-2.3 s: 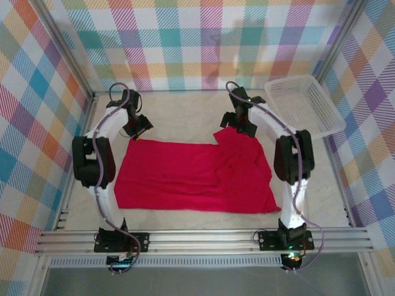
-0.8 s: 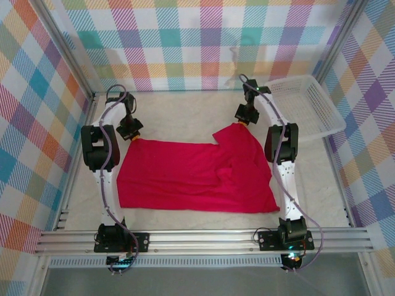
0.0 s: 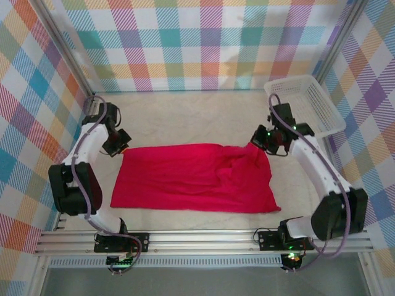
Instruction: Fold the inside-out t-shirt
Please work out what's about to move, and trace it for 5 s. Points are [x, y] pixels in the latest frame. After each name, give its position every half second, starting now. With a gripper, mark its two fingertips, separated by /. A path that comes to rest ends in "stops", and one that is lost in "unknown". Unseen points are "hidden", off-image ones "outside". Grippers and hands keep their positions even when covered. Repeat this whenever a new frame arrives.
red t-shirt: [194, 178] [196, 183] [197, 187] [197, 187] [197, 184] [198, 169] [198, 158] stops
robot's left gripper: [123, 150]/[123, 150] [119, 170]/[119, 170] [116, 172]/[116, 172] [115, 184]/[120, 178] [138, 176]/[144, 170] [145, 151]/[151, 145] [141, 152]/[147, 146] [142, 155]/[148, 150] [142, 156]/[148, 150] [142, 157]/[148, 152] [142, 154]/[148, 149]
robot's right gripper: [253, 142]/[253, 142] [261, 167]/[261, 168] [271, 179]/[272, 180] [266, 189]/[275, 198] [243, 174]/[252, 182] [239, 142]/[247, 148] [229, 134]/[241, 140] [233, 142]/[238, 144] [235, 155]/[235, 155] [225, 165]/[238, 171] [229, 146]/[241, 151]

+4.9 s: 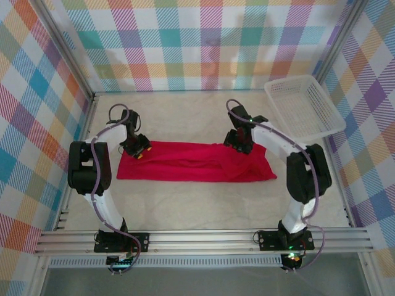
red t-shirt: [198, 160] [198, 160] [198, 160] [198, 160] [198, 160] [199, 162] [199, 163] [200, 163] [204, 164] [207, 162] [188, 162]
robot's left gripper: [142, 155]/[148, 150] [138, 154]/[144, 149] [125, 150]/[134, 141] [128, 143]/[131, 139] [129, 138]/[129, 138] [132, 145]/[133, 144] [134, 155]/[135, 154] [132, 155]/[133, 154] [128, 166]/[129, 164] [125, 149]/[126, 147] [122, 144]/[123, 142]
robot's right gripper: [229, 145]/[240, 150] [239, 174]/[252, 179] [230, 143]/[243, 148] [225, 142]/[238, 147] [226, 142]/[238, 147] [229, 157]/[243, 164] [253, 151]/[272, 161] [255, 160]/[263, 163] [259, 156]/[259, 156] [258, 142]/[259, 142] [205, 139]/[206, 139]

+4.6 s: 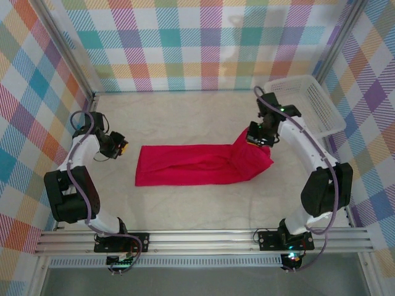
red t-shirt: [207, 162] [185, 162] [169, 163] [164, 165] [170, 166] [179, 168] [186, 170] [186, 170] [186, 170] [187, 170] [183, 179]
robot's left gripper: [125, 149]/[126, 147] [121, 144]/[122, 142] [119, 145]/[120, 143] [116, 149]/[117, 146] [133, 165]/[134, 163] [173, 145]/[174, 143] [165, 151]/[174, 146] [184, 176]/[193, 172] [161, 152]/[169, 147] [148, 155]/[159, 147] [158, 154]/[164, 149]
robot's right gripper: [250, 142]/[251, 143] [194, 141]/[195, 141] [158, 145]/[161, 146] [156, 152]/[168, 154] [186, 164]/[186, 164] [192, 188]/[195, 188] [214, 169]/[222, 172] [212, 177]/[217, 180] [211, 182]/[215, 185] [201, 171]/[207, 173] [191, 190]/[198, 192]

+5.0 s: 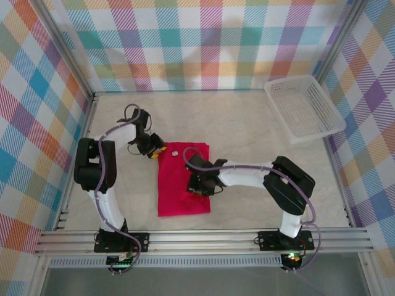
red t-shirt: [183, 179] [185, 183] [183, 182] [183, 182] [183, 181] [182, 179] [184, 137] [184, 127] [180, 158] stops
robot's left gripper: [158, 155]/[164, 150] [148, 145]/[164, 134] [151, 152]/[161, 144] [157, 156]/[166, 148] [173, 151]/[177, 147] [173, 149]/[174, 149] [171, 119]/[171, 119] [161, 115]/[162, 115] [160, 150]/[161, 150] [161, 156]/[161, 155] [151, 151]/[158, 147]
robot's right gripper: [191, 190]/[198, 191] [206, 160]/[222, 164] [197, 154]/[207, 156] [198, 155]/[205, 156] [199, 155]/[204, 156] [202, 154]/[203, 154] [197, 116]/[198, 116] [197, 115]/[198, 115] [196, 153]/[197, 154] [196, 151]/[197, 151] [195, 146]/[204, 150]

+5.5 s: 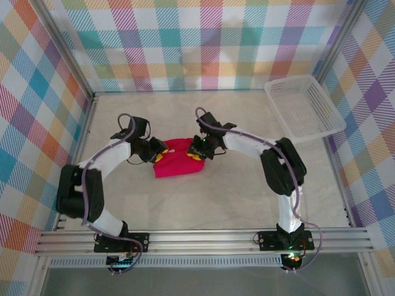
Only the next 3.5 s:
red t-shirt: [178, 158] [183, 138] [186, 109] stops
robot's left gripper: [162, 156]/[166, 151] [172, 138]/[175, 134] [172, 112]/[176, 108] [146, 112]/[163, 101] [127, 143]/[149, 140] [124, 151]/[146, 151] [124, 148]/[145, 147] [123, 147]/[144, 144]
robot's right gripper: [190, 154]/[193, 156] [191, 143]/[194, 146] [197, 107]/[201, 111] [200, 104]/[216, 113] [234, 135]/[257, 132] [255, 145]/[276, 142] [260, 144]/[282, 143] [260, 142]/[280, 142]

